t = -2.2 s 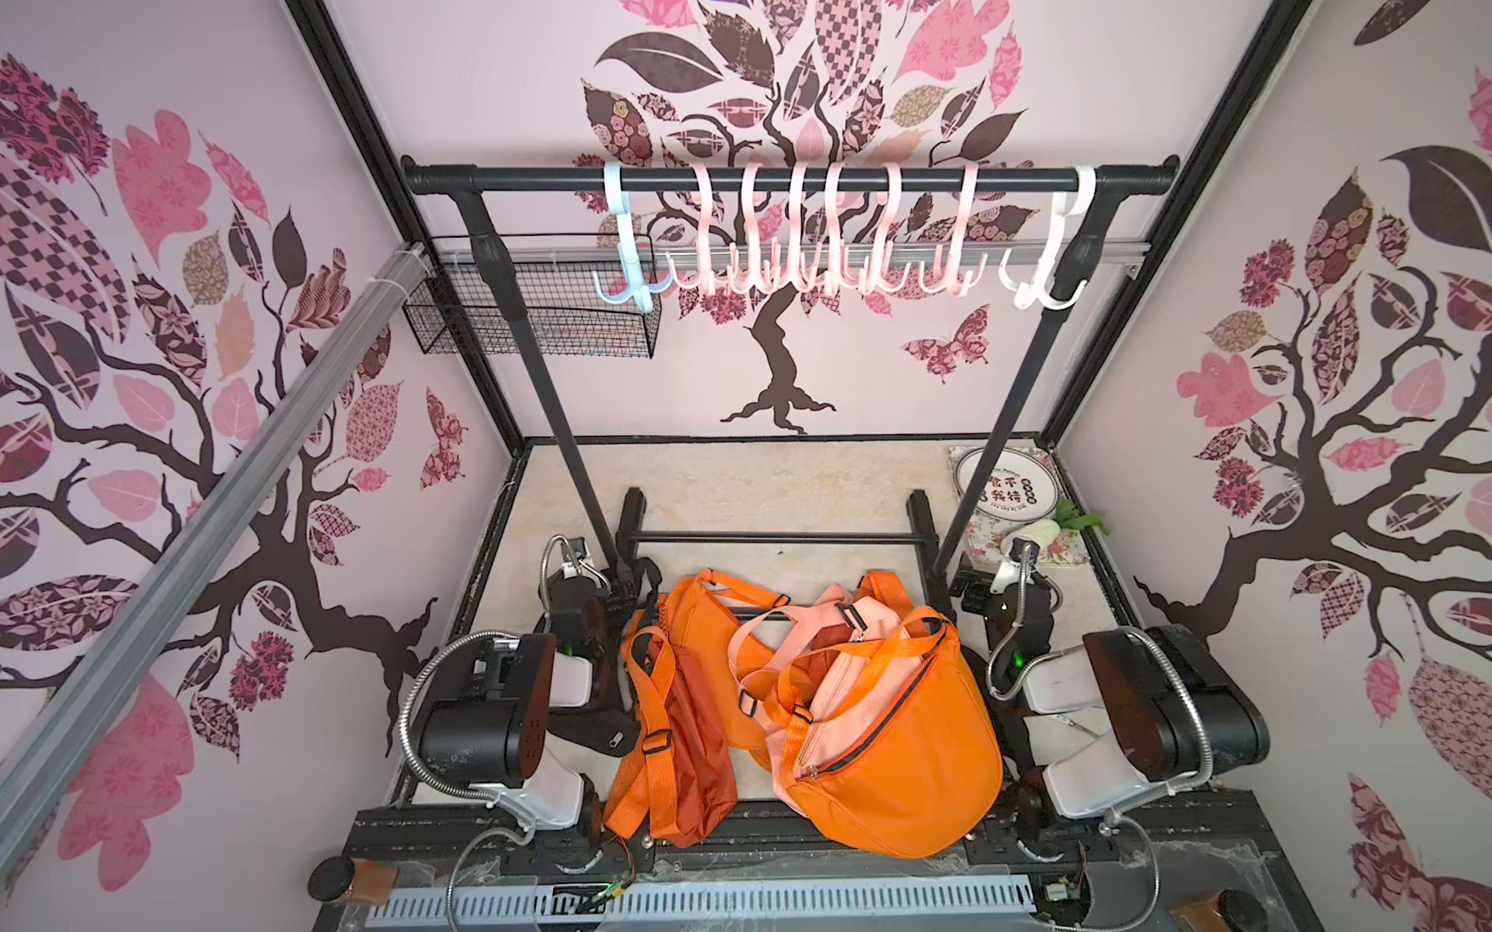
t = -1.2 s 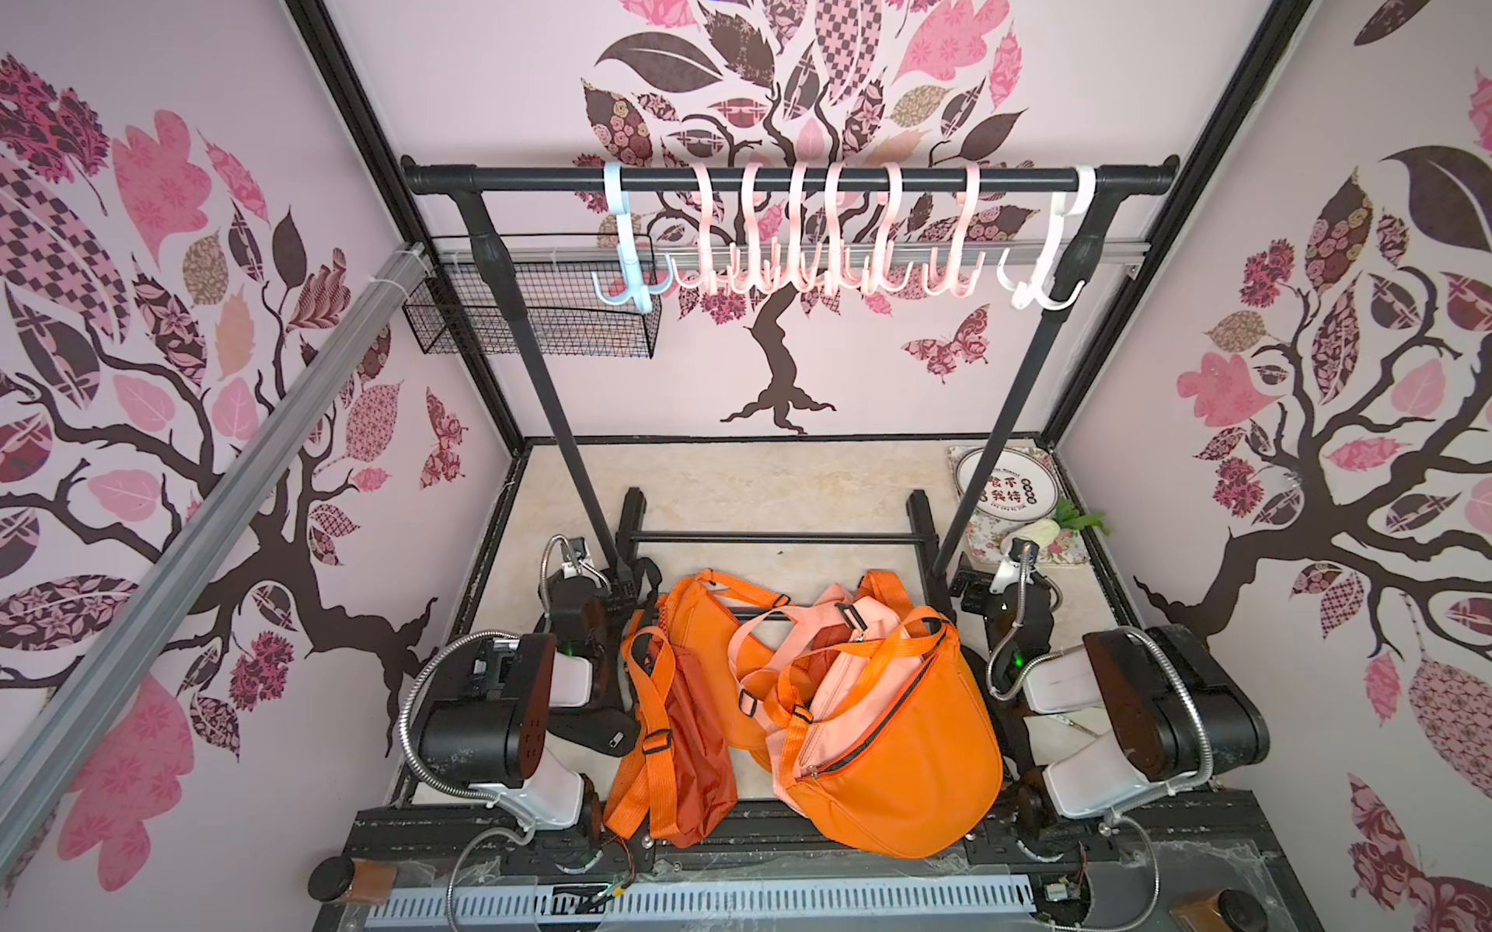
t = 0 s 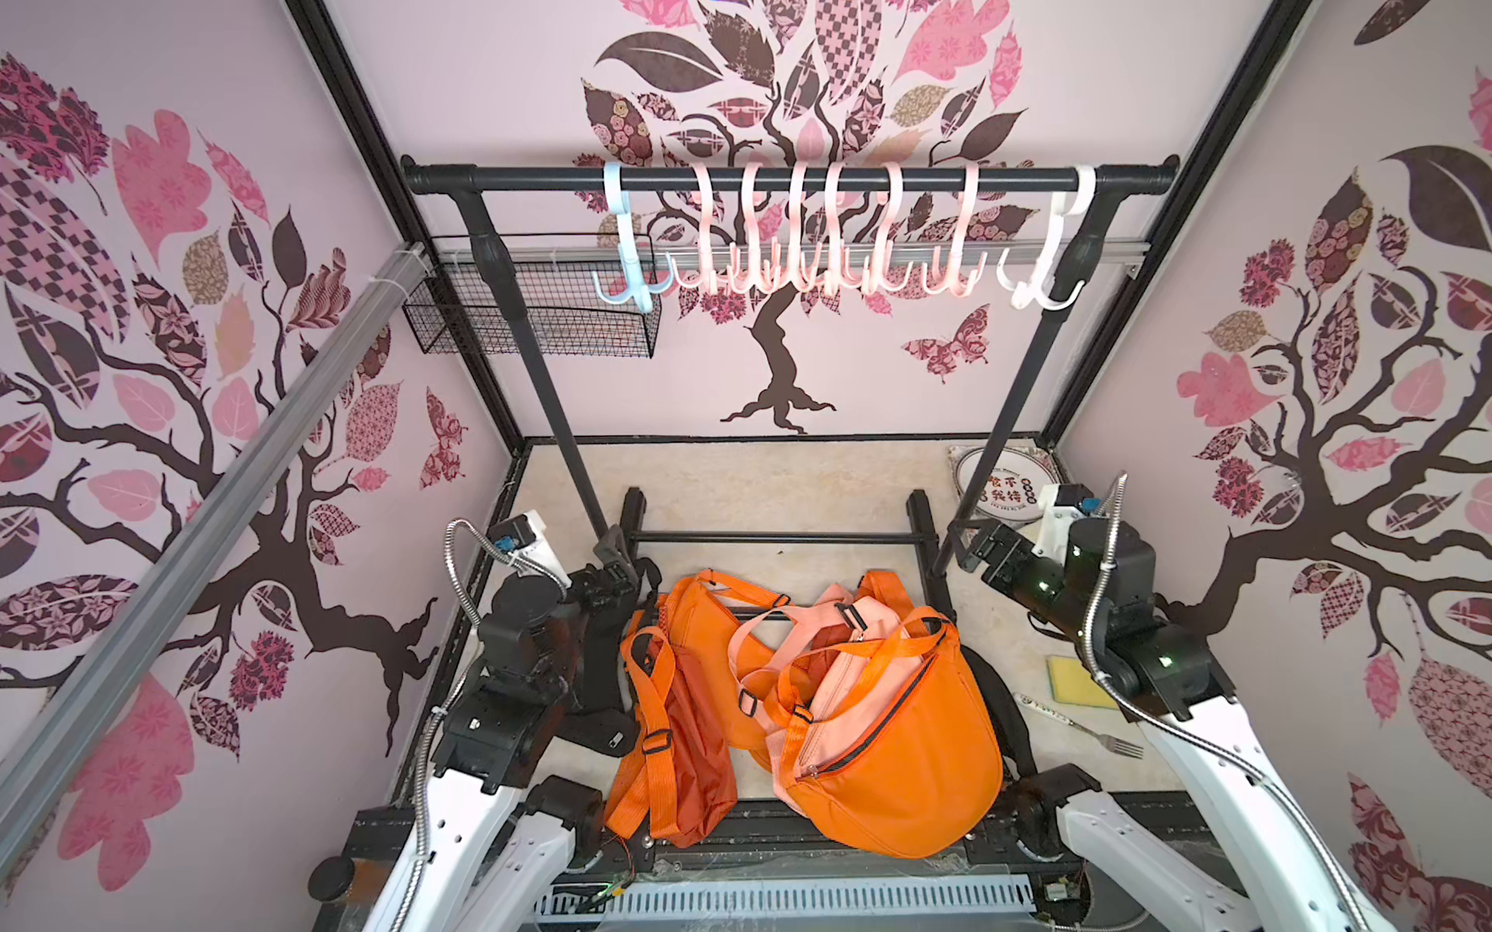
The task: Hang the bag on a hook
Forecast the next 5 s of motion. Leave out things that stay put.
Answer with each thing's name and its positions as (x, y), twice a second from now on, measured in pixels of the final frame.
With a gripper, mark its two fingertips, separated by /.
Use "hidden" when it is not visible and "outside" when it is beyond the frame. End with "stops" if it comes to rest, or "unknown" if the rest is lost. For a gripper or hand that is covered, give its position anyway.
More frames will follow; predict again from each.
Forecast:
bright orange crescent bag: (888, 741) (888, 741) (888, 741) (888, 741) (888, 741) (891, 741) (902, 728) (917, 698) (932, 660) (937, 650) (939, 645)
left gripper: (567, 541)/(615, 529) (592, 578)/(643, 571) (609, 588)/(663, 581) (621, 593)/(675, 587) (630, 594)/(682, 591) (649, 589)/(697, 598) (688, 574)/(737, 610) (756, 554)/(805, 609) (841, 535)/(880, 597) (885, 535)/(924, 582) (906, 533)/(930, 564)
right gripper: (949, 545)/(972, 517) (895, 636)/(932, 613) (838, 651)/(858, 615) (826, 656)/(841, 618) (822, 658)/(832, 633) (834, 638)/(841, 626) (870, 580)/(877, 572) (906, 527)/(914, 520) (936, 498)/(945, 491) (952, 486)/(961, 479) (952, 490)/(961, 483)

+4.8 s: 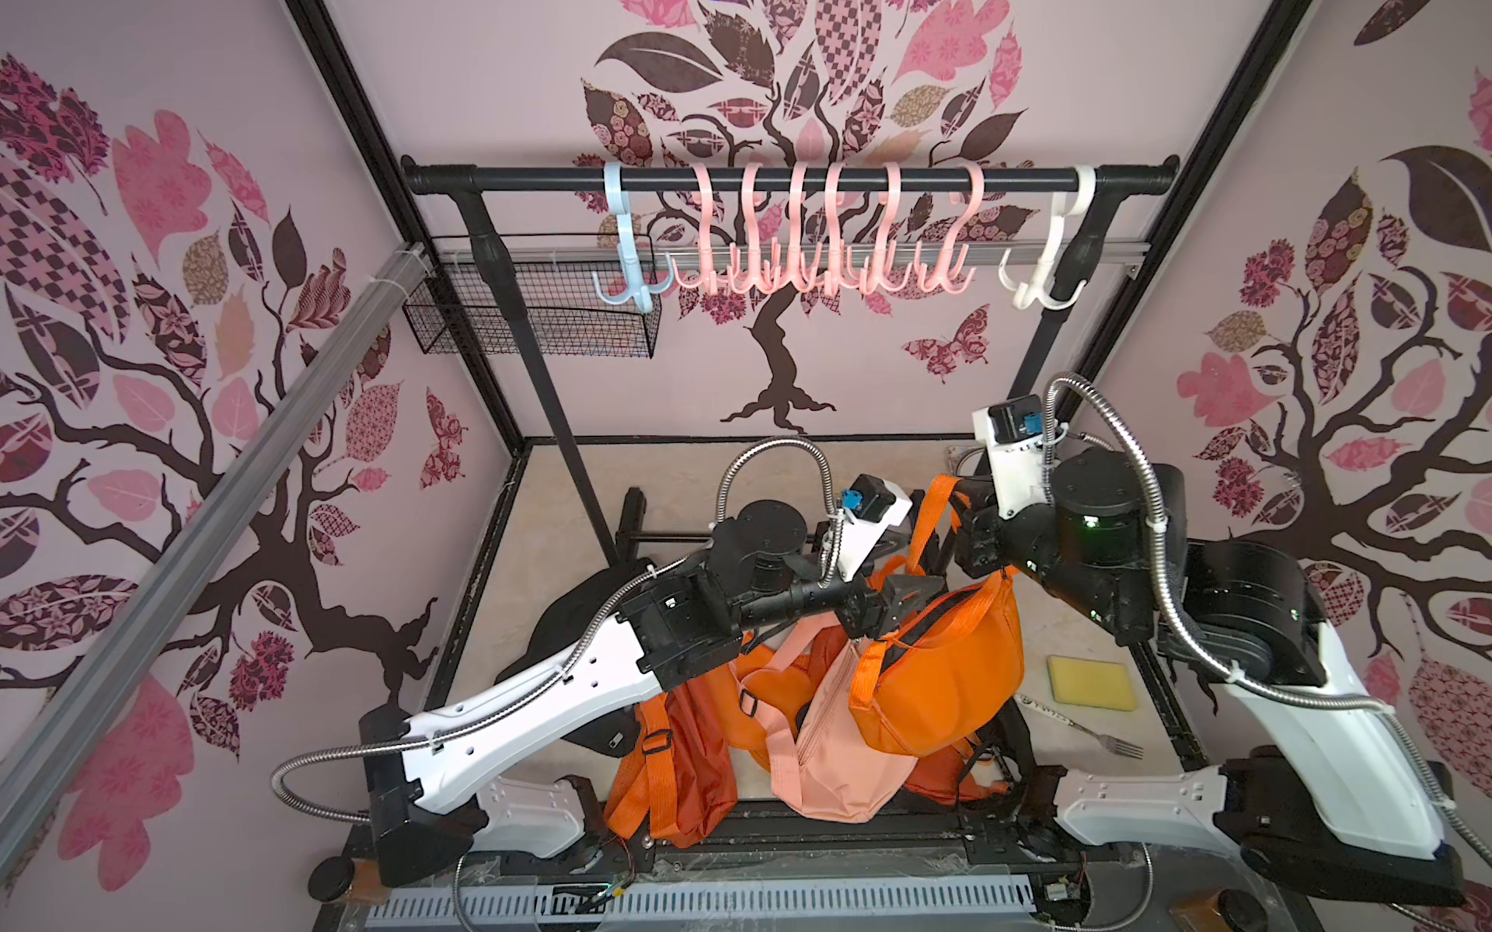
bright orange crescent bag: (937, 645) (942, 645) (966, 586) (990, 527) (968, 487) (891, 489) (870, 509) (861, 515) (851, 522) stops
left gripper: (911, 536)/(947, 582) (898, 529)/(904, 536) (930, 436)/(938, 442) (962, 343)/(971, 348) (948, 281)/(957, 286) (910, 311)/(919, 316) (882, 329)/(891, 334) (871, 343)/(880, 348) (861, 358)/(870, 363) stops
right gripper: (956, 485)/(965, 478) (947, 499)/(956, 492) (991, 411)/(1001, 404) (1036, 324)/(1047, 317) (1016, 276)/(1030, 269) (981, 351)/(1016, 342) (959, 441)/(1027, 425) (941, 442)/(987, 431) (922, 443)/(947, 438) (917, 453)/(968, 436) (890, 453)/(924, 439)

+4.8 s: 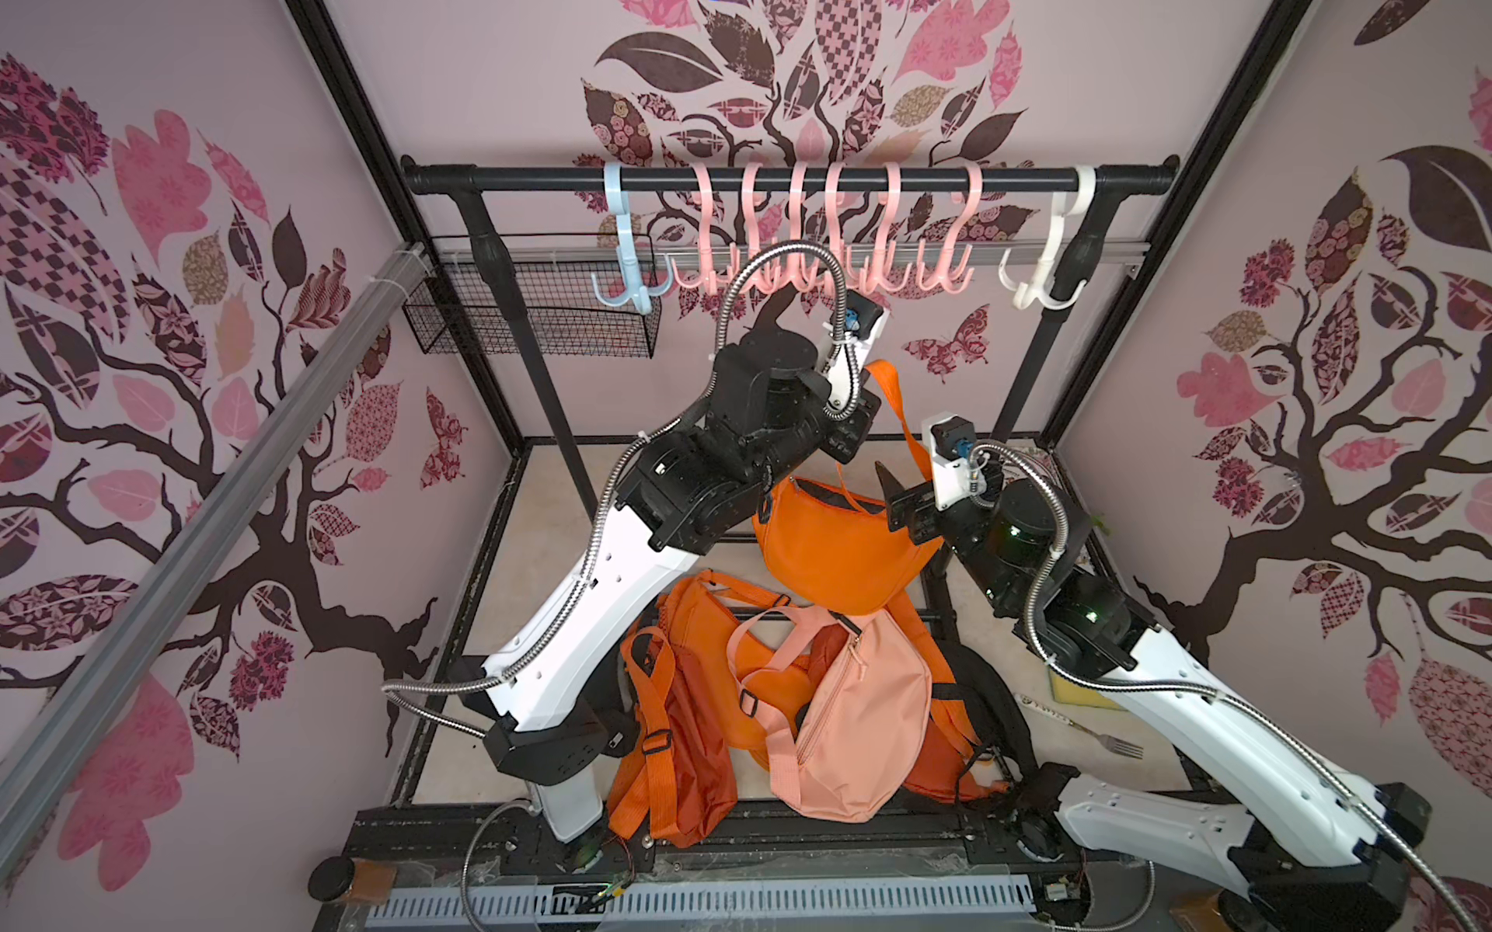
bright orange crescent bag: (851, 524) (844, 527) (867, 513) (917, 469) (955, 452) (991, 459) (960, 467) (937, 477) stops
left gripper: (860, 368)/(870, 373) (849, 359)/(858, 363) (874, 347)/(884, 352) (916, 327)/(926, 333) (947, 318)/(956, 325) (946, 331)/(956, 338) (938, 348)/(947, 355) (917, 358)/(943, 369) (871, 402)/(909, 414) (781, 478)/(823, 489) (683, 533)/(731, 533)
right gripper: (877, 461)/(928, 443) (909, 440)/(918, 433) (974, 401)/(984, 396) (1024, 309)/(1035, 303) (1056, 246)/(1068, 239) (1055, 259)/(1067, 252) (1027, 301)/(1044, 295) (1022, 316)/(1043, 312) (1020, 355)/(1047, 355) (977, 478)/(1009, 475) (872, 571)/(905, 557)

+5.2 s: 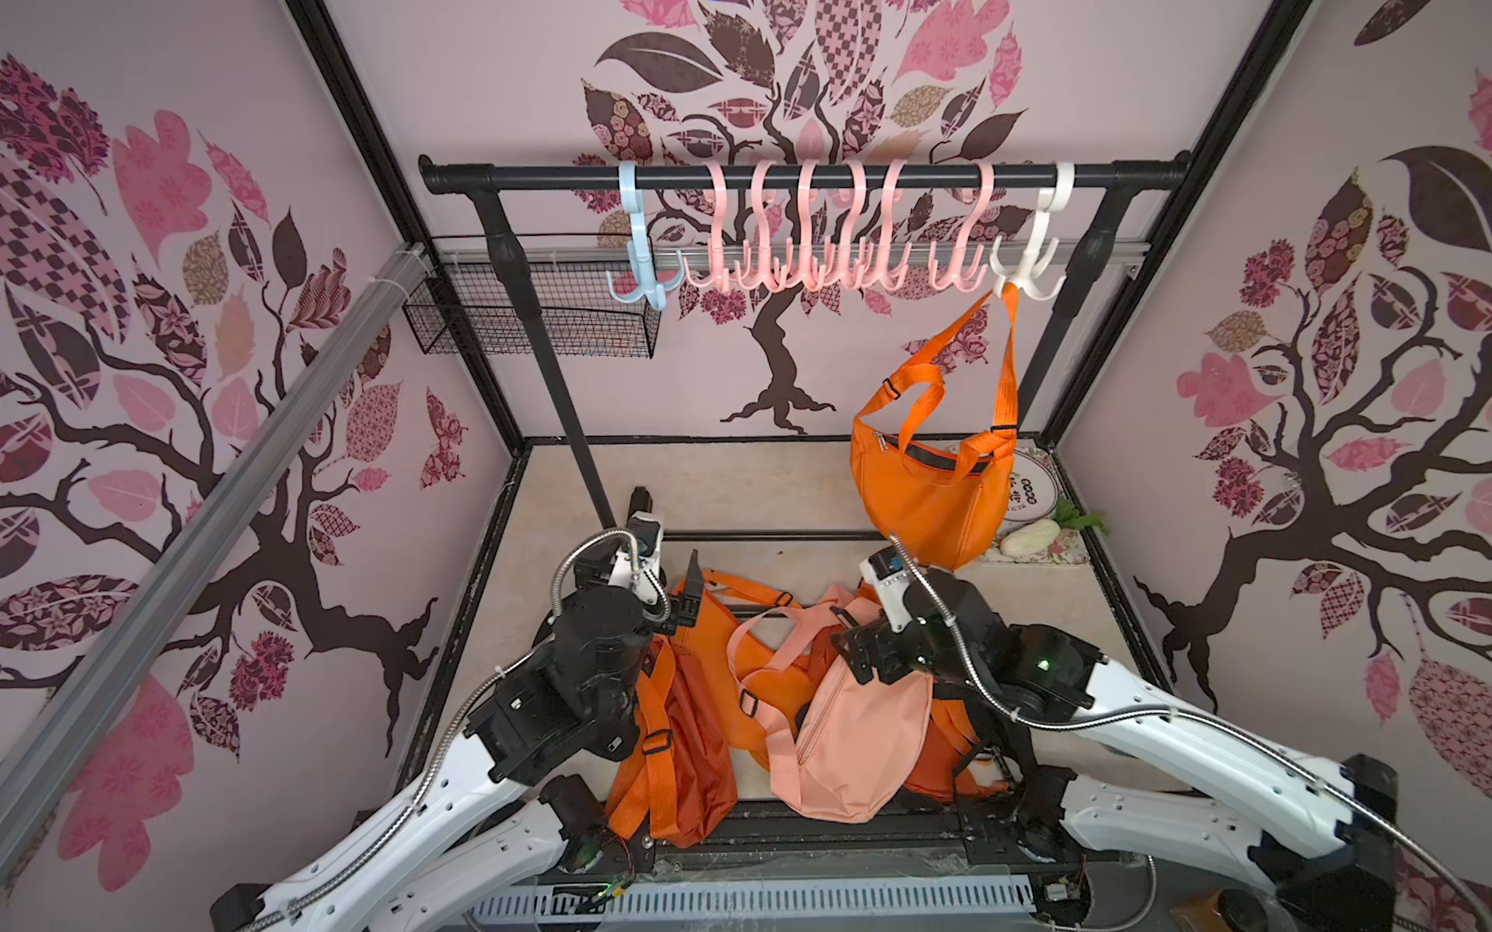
pink shoulder bag: (846, 708) (846, 708) (846, 708) (846, 708) (848, 704) (857, 689) (864, 674) (867, 663) (869, 649) (868, 619) (881, 565)
left gripper: (643, 555)/(695, 550) (615, 555)/(664, 548) (615, 555)/(664, 548) (619, 555)/(668, 548) (658, 569)/(706, 574) (725, 575)/(771, 598) (781, 564)/(822, 596) (824, 548)/(860, 585) (856, 529)/(886, 565) (847, 492)/(864, 510) (861, 434)/(870, 441)
right gripper: (830, 608)/(863, 589) (779, 638)/(802, 606) (760, 634)/(781, 608) (758, 630)/(770, 617) (781, 578)/(790, 570) (831, 511)/(841, 504) (867, 483)/(876, 476) (885, 478)/(894, 471) (907, 471)/(916, 464) (943, 462)/(953, 455) (981, 399)/(990, 392)

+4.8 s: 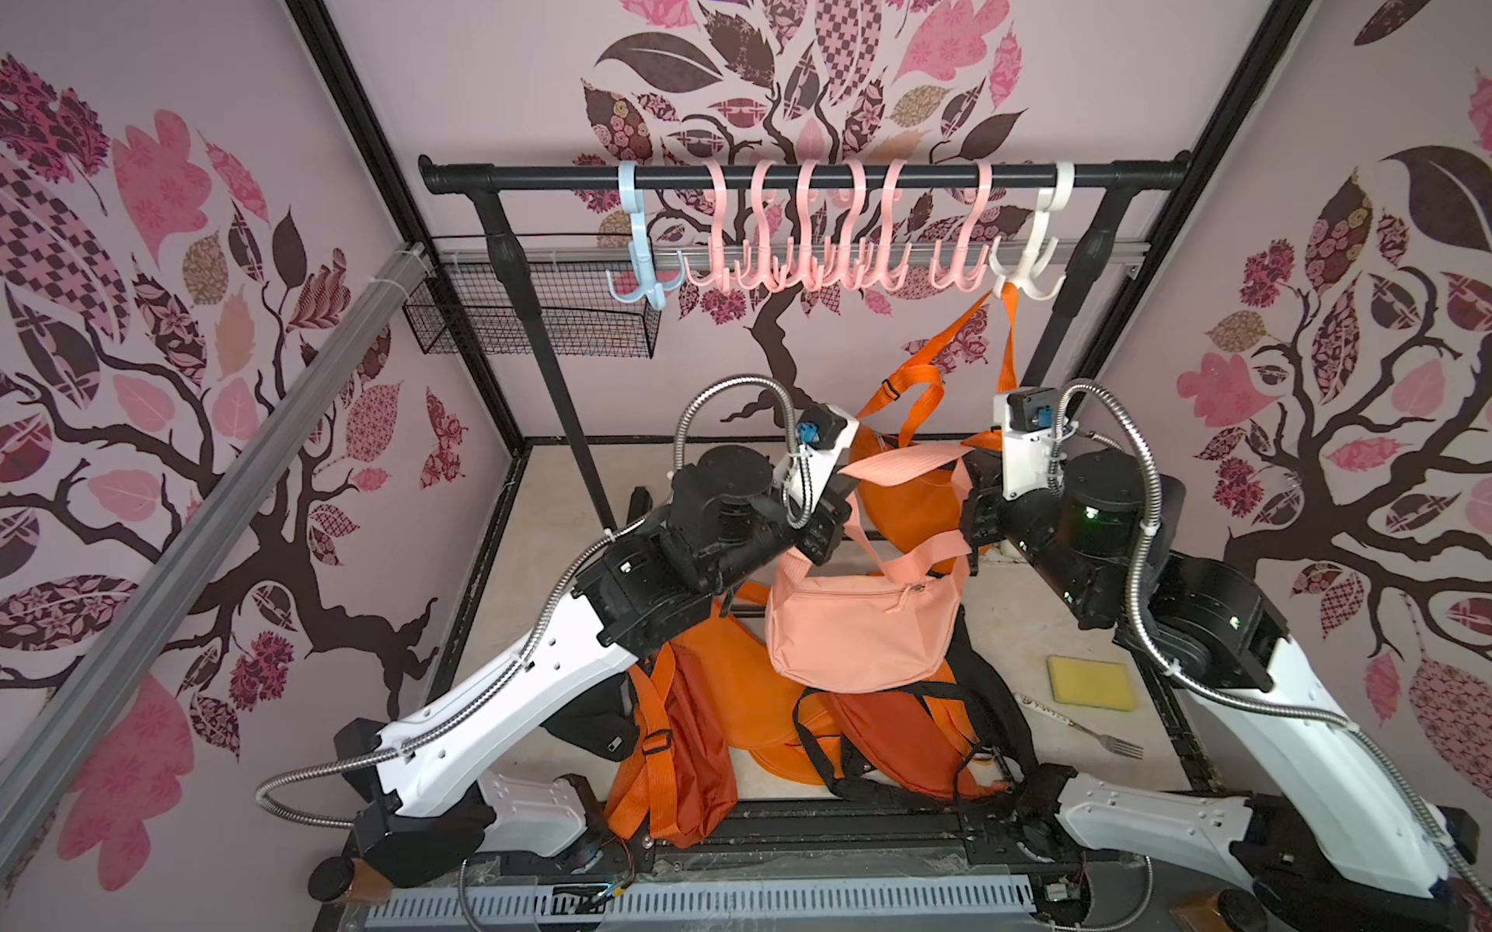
pink shoulder bag: (867, 601) (901, 510) (910, 466) (904, 459) (900, 459) (881, 466) (873, 476) (876, 479) (872, 466) (873, 462) (874, 476)
left gripper: (842, 471)/(851, 478) (890, 379)/(899, 386) (913, 339)/(922, 346) (911, 338)/(920, 345) (902, 343)/(911, 349) (893, 354)/(903, 361) (885, 364)/(901, 373) (863, 387)/(893, 400) (785, 452)/(827, 463) (677, 528)/(726, 528) (629, 553)/(678, 546)
right gripper: (965, 457)/(974, 450) (1005, 312)/(1014, 305) (1021, 237)/(1030, 230) (1002, 227)/(1011, 220) (972, 235)/(981, 228) (958, 270)/(968, 263) (957, 297)/(975, 292) (970, 312)/(1003, 312) (976, 350)/(1027, 353) (948, 464)/(1008, 457) (836, 654)/(872, 632)

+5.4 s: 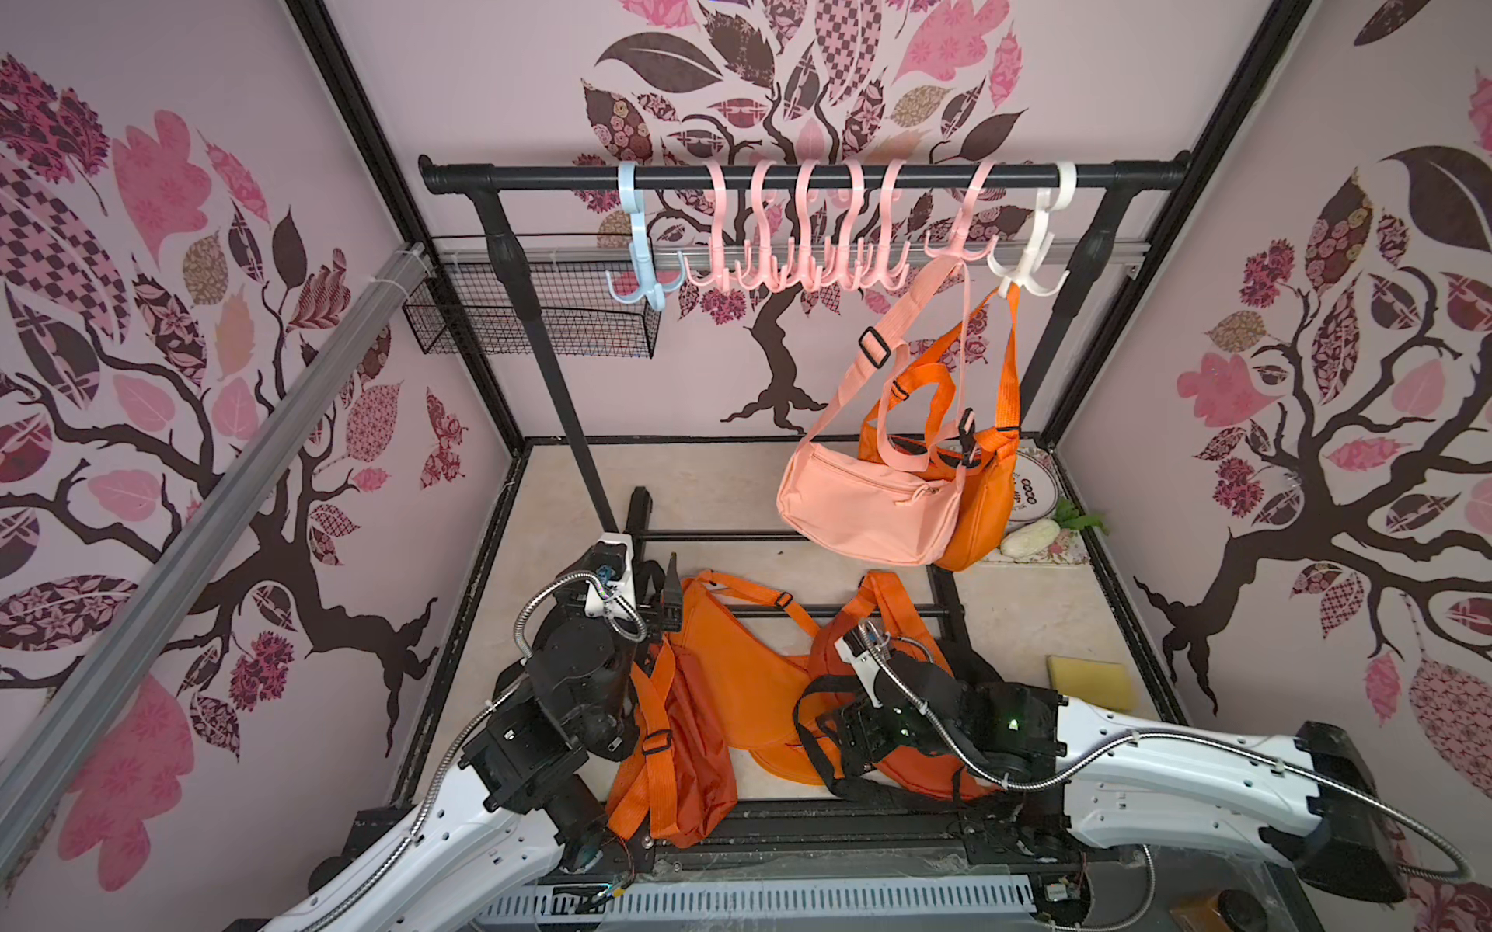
black waist bag: (979, 718) (973, 720) (971, 720) (969, 720) (967, 720) (939, 715) (914, 697) (870, 686) (824, 690) (812, 690) (804, 694)
rust orange waist bag: (895, 694) (891, 697) (888, 693) (886, 690) (886, 690) (880, 688) (896, 682) (917, 677) stops
left gripper: (627, 557)/(676, 550) (631, 557)/(680, 550) (631, 557)/(679, 550) (629, 557)/(678, 550) (631, 557)/(680, 550) (669, 568)/(718, 576) (717, 563)/(768, 606) (762, 551)/(811, 617) (791, 548)/(835, 610) (807, 551)/(843, 603) (821, 555)/(851, 599)
right gripper: (816, 722)/(842, 692) (801, 735)/(824, 705) (793, 749)/(814, 720) (789, 760)/(805, 735) (790, 755)/(798, 745) (824, 637)/(833, 629) (860, 554)/(871, 544) (863, 521)/(875, 506) (840, 507)/(852, 491) (823, 511)/(835, 495) (814, 517)/(825, 501)

